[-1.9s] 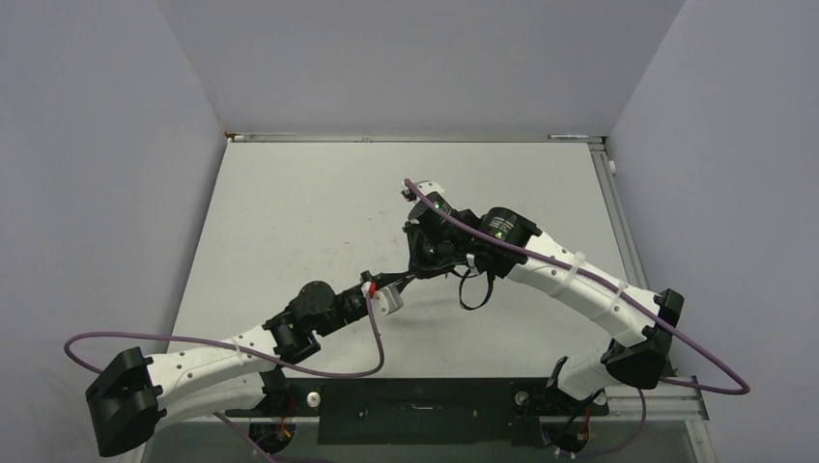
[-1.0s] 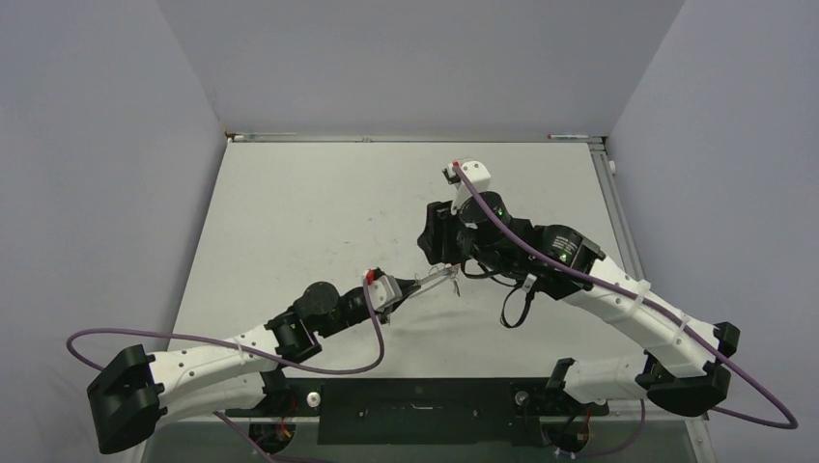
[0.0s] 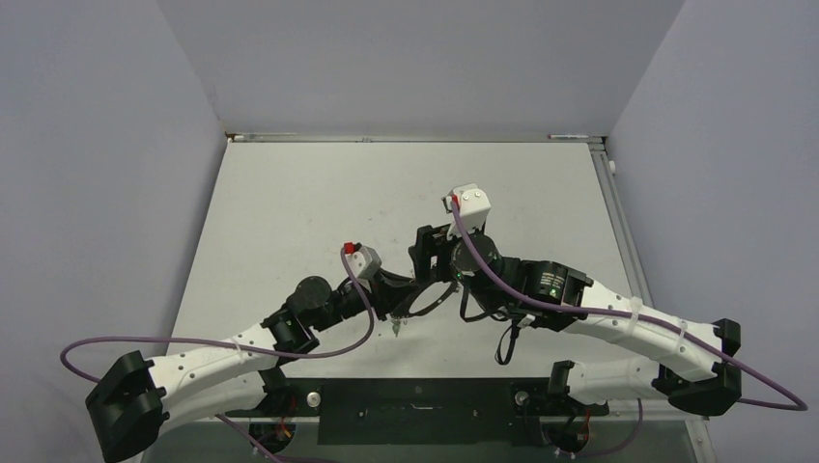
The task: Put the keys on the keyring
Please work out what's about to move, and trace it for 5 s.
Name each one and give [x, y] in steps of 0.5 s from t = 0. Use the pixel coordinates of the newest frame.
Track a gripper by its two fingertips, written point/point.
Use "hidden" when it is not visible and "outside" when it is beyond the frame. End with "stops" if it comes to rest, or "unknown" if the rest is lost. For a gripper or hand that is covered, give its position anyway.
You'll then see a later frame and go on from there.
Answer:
robot's right gripper: [411, 250]/[443, 239] [403, 278]/[438, 265] [402, 290]/[419, 283] [403, 289]/[419, 281] [402, 279]/[419, 271] [405, 274]/[417, 269] [406, 276]/[412, 273] stops

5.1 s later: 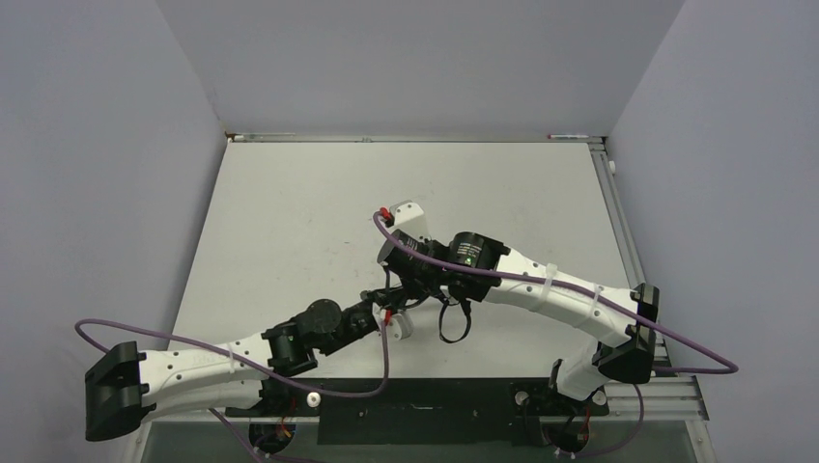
robot's right gripper: [410, 281]/[414, 279] [410, 282]/[415, 280] [394, 276]/[427, 263] [411, 244]/[451, 235] [447, 240]/[487, 235] [439, 243]/[479, 238] [403, 274]/[438, 261] [392, 282]/[412, 273] [393, 272]/[409, 265] [393, 269]/[406, 264] [396, 270]/[400, 268]

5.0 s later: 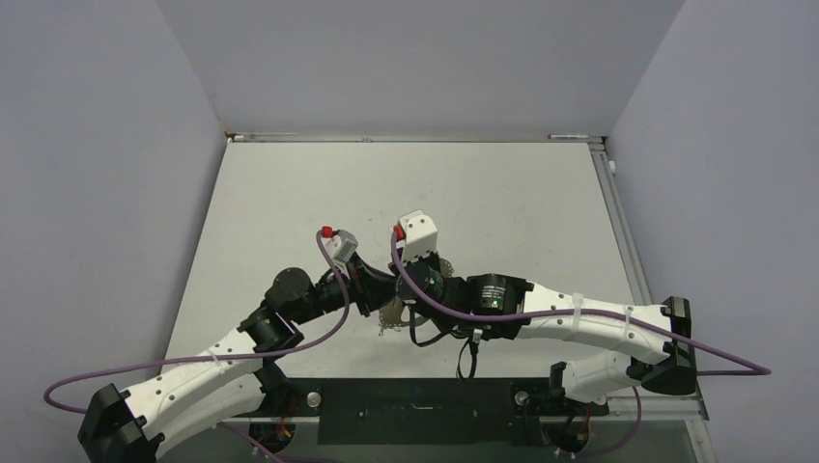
key with green tag: [383, 330] [383, 332] hidden hidden hidden hidden [384, 330] [390, 337] [395, 342] [395, 338] [393, 332]
robot's right gripper: [396, 270]/[400, 268] [396, 269]/[400, 266] [400, 274]/[405, 271] [402, 272]/[406, 270] [403, 276]/[407, 274] [400, 275]/[412, 270] [395, 266]/[420, 255] [405, 286]/[428, 274] [408, 273]/[425, 266] [401, 274]/[416, 268] [398, 280]/[403, 277]

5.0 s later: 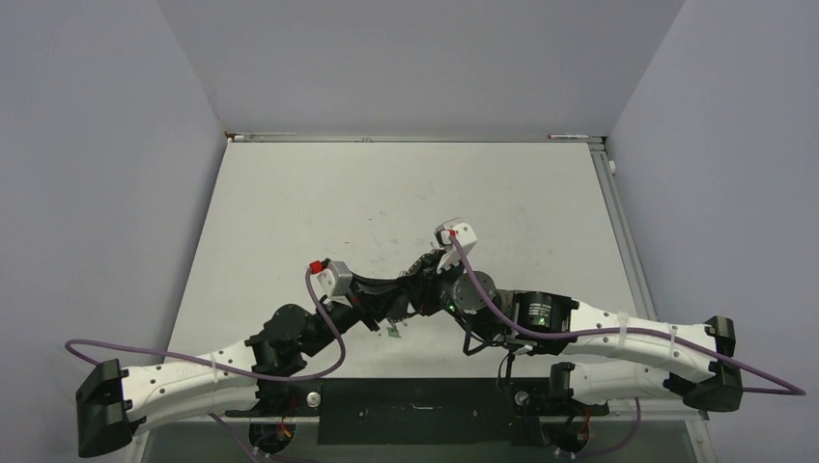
key with green tag: [393, 331] [393, 339] [394, 340] [395, 337] [395, 336] [393, 338] [394, 336] [397, 335] [399, 338] [406, 341] [410, 342]
robot's right gripper: [398, 280]/[403, 278] [378, 280]/[388, 275] [364, 278]/[377, 271] [412, 279]/[441, 265] [415, 295]/[440, 281] [400, 288]/[419, 277] [398, 280]/[411, 273] [392, 281]/[405, 274] [397, 277]/[403, 274] [395, 282]/[407, 275] [405, 273]/[411, 270]

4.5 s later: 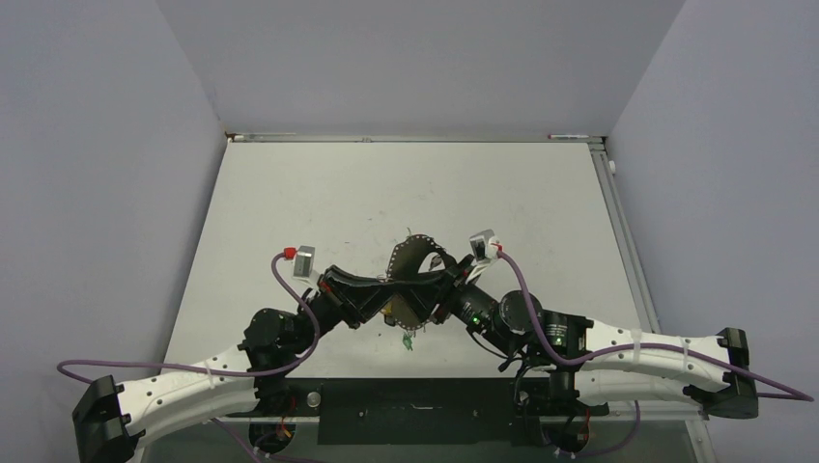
large perforated metal keyring: [417, 281] [419, 281] [423, 278] [433, 269] [439, 270] [439, 275] [432, 280] [421, 286] [423, 326] [379, 317] [398, 244]
key with green tag: [407, 342] [411, 342] [417, 340] [432, 331] [448, 330] [452, 335] hidden hidden [426, 371] hidden hidden
key with yellow tag: [386, 308] [387, 309] [390, 304] [399, 287] [407, 287] [409, 296] [408, 295] [405, 290] [401, 292] [346, 340] hidden
key with black tag: [389, 320] [391, 322] [397, 320] [410, 311] [422, 315] [426, 321] hidden hidden [412, 322] hidden hidden
key with blue tag: hidden hidden hidden hidden hidden hidden hidden [424, 280] [416, 296] [362, 336] [407, 267]
robot's left gripper: [399, 280]/[400, 282] [402, 282]/[402, 284] [387, 272]/[389, 290] [375, 272]/[388, 291] [393, 283]/[405, 311] [405, 284]/[415, 313] [416, 288]/[419, 295] [413, 278]/[415, 281] [399, 296]/[401, 299] [386, 288]/[389, 290] [395, 226]/[397, 227]
robot's right gripper: [395, 282]/[408, 275] [405, 273]/[411, 270] [412, 271]/[416, 269] [418, 255]/[424, 253] [430, 263]/[436, 260] [427, 269]/[433, 266] [426, 271]/[431, 267] [438, 272]/[449, 268] [441, 285]/[474, 279] [452, 282]/[485, 278] [466, 279]/[498, 277]

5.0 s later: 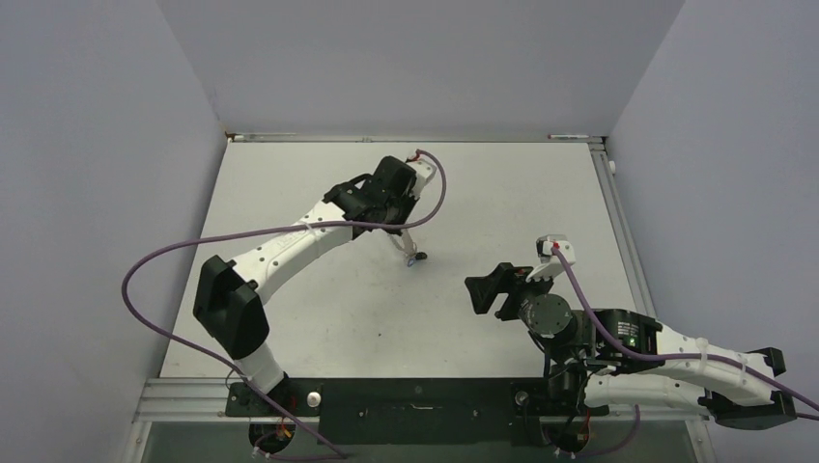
large perforated metal keyring: [401, 238] [402, 251] [404, 264] stops
key with blue tag: [411, 261] [415, 281] [420, 300] stops
robot's left gripper: [395, 222]/[398, 224] [392, 250]/[395, 252] [373, 278]/[375, 279] [341, 263]/[366, 275] [323, 257]/[357, 259] [356, 282]/[380, 283] [359, 276]/[382, 275] [345, 268]/[377, 264] [313, 256]/[348, 250] [263, 245]/[308, 251] [257, 249]/[303, 256]
robot's right gripper: [466, 280]/[498, 278] [474, 277]/[506, 277] [474, 277]/[507, 278] [473, 277]/[506, 278] [461, 276]/[497, 275] [443, 275]/[480, 273] [440, 279]/[476, 276] [440, 277]/[476, 274] [438, 262]/[479, 256] [462, 243]/[506, 239] [480, 243]/[527, 239]

